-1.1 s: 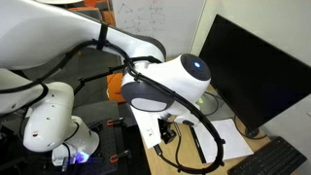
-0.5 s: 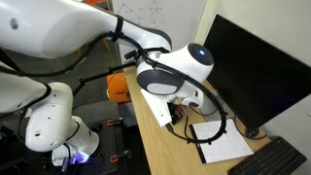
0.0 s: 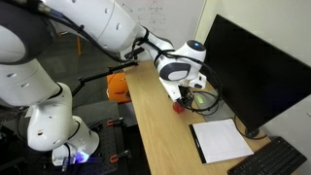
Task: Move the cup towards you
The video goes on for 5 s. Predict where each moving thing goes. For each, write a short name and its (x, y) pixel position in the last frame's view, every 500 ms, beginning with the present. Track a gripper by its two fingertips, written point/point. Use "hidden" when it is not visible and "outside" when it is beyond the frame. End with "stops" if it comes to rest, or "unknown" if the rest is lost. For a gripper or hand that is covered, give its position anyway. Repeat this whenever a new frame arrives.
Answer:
red mug: (179, 105) (179, 105) (179, 105) (179, 105) (180, 105) (173, 99) (162, 96) (153, 98) stops
gripper: (183, 106)/(175, 94) (188, 113)/(180, 101) (187, 113)/(181, 103) (185, 112)/(182, 109) (185, 110)/(184, 109) (181, 101)/(181, 101) (164, 95)/(163, 95) (157, 96)/(156, 97) (159, 93)/(158, 94) (159, 94)/(155, 95) (162, 88)/(150, 89)

